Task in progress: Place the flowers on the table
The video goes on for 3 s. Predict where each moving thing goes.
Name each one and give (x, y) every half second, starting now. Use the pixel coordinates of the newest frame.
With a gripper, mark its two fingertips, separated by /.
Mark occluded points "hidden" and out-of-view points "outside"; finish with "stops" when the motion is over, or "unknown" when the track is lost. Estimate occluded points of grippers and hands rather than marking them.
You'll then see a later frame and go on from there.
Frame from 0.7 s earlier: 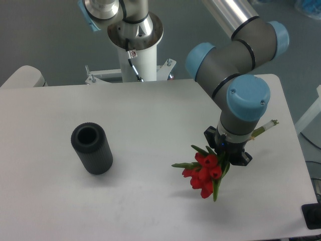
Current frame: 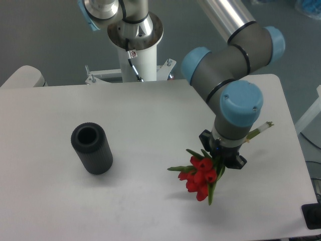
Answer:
red tulip bouquet: (214, 166) (193, 179) (172, 191) (151, 204) stops
gripper: (220, 162)/(217, 160) (188, 175)/(186, 173) (159, 190)/(157, 189) (160, 198)/(145, 185) (168, 199)/(146, 179) (199, 187)/(177, 166) (231, 169)/(209, 146)

